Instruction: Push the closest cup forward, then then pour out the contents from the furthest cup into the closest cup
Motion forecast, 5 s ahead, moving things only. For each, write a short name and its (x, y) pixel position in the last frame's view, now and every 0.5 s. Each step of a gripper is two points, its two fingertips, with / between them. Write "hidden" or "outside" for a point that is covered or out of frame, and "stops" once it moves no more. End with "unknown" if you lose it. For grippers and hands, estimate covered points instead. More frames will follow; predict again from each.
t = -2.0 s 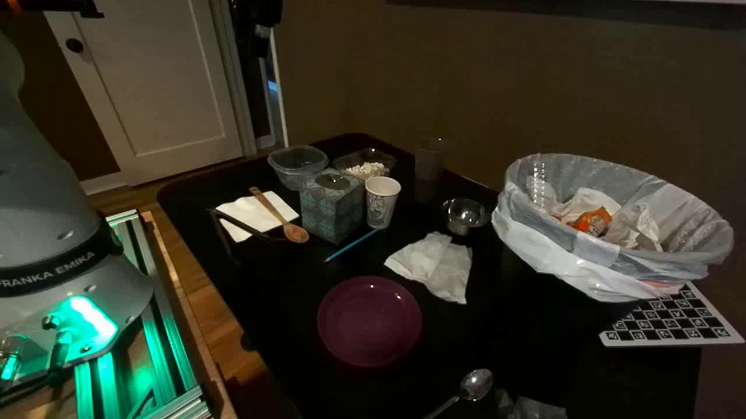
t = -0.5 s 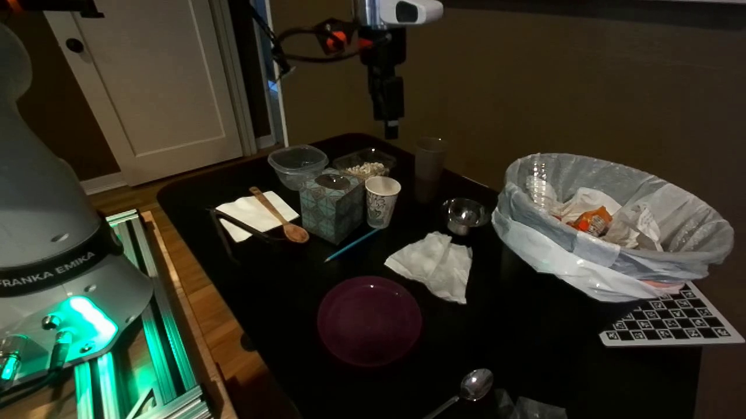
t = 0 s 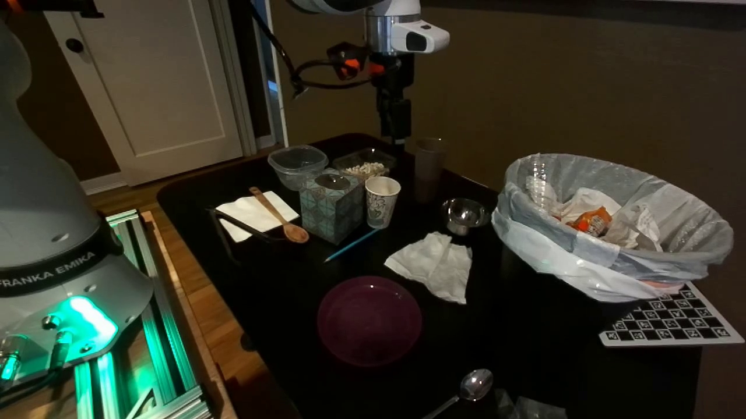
gripper: (399, 154)/(387, 136) (387, 185)/(379, 163) (377, 205)/(372, 186) (379, 201)/(378, 196) (386, 195)/(386, 194) (391, 191)/(391, 189) (401, 185)/(396, 170) (419, 161)/(408, 141) (431, 148)/(420, 129) (434, 146)/(420, 127) (445, 157)/(429, 139)

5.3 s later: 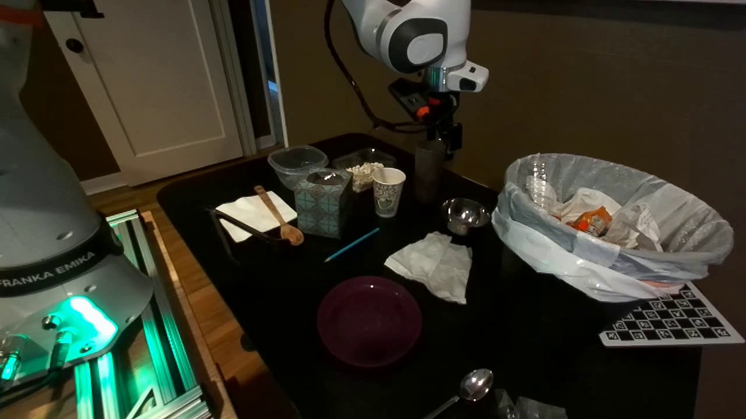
tall translucent plastic cup: (429, 169) (429, 169) (429, 169) (429, 169) (430, 169) (431, 168) (432, 168) (429, 159) (426, 151) (428, 158) (432, 166)
gripper: (449, 159)/(432, 141) (451, 162)/(435, 145) (450, 161)/(441, 152) (450, 163)/(438, 151) (443, 160)/(441, 158) (443, 160)/(442, 159) (447, 161)/(446, 160) (451, 152)/(450, 151) (442, 139)/(441, 138) (444, 138)/(442, 137) (448, 146)/(446, 146)

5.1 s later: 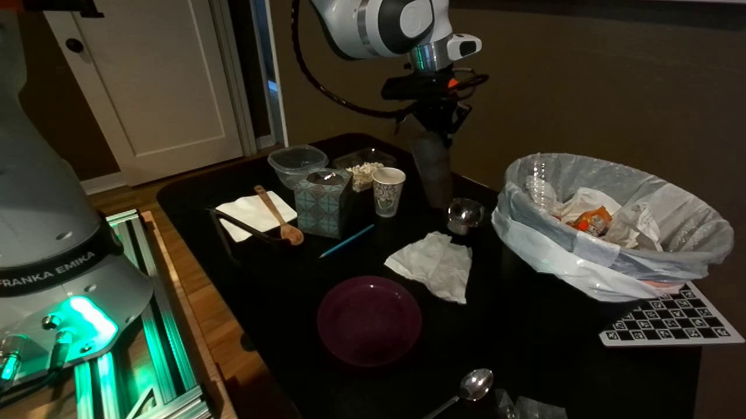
gripper: (449, 146)/(447, 146) (448, 146)/(446, 146) (444, 147)/(442, 147) (439, 144)/(437, 145) (436, 139)/(434, 140) (434, 133)/(432, 134) (431, 133)/(430, 134) (433, 131)/(431, 133) (430, 131)/(429, 132) stops

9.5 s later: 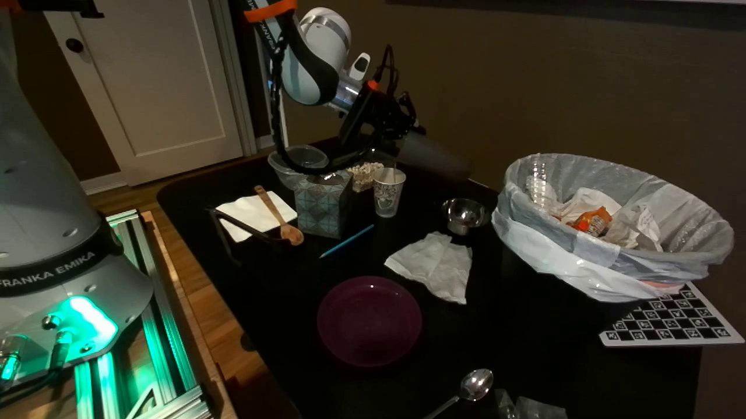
gripper: (425, 131)/(423, 132) (425, 130)/(424, 132) (426, 129)/(425, 131) (425, 134)/(424, 136) (424, 139)/(422, 141) (429, 136)/(428, 138) (436, 135)/(435, 136) (440, 133)/(438, 133) (438, 139)/(437, 139) (439, 145)/(438, 145) (440, 151)/(438, 150)

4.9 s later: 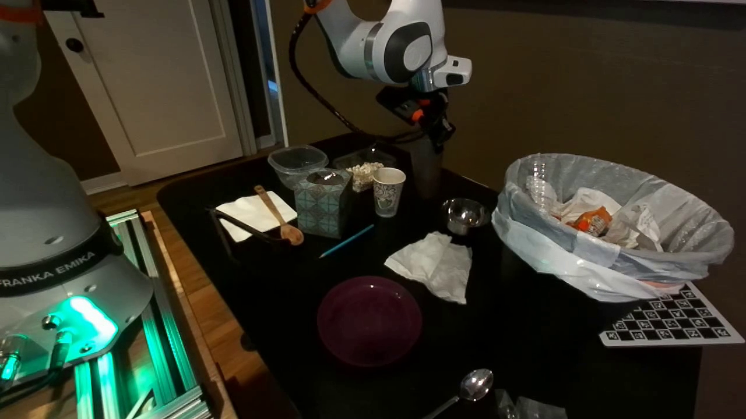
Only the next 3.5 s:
gripper: (439, 151)/(438, 150) (440, 154)/(439, 153) (439, 162)/(438, 161) (440, 166)/(437, 163) (450, 164)/(435, 151) (453, 145)/(431, 130) (447, 125)/(422, 111) (437, 108)/(410, 95)

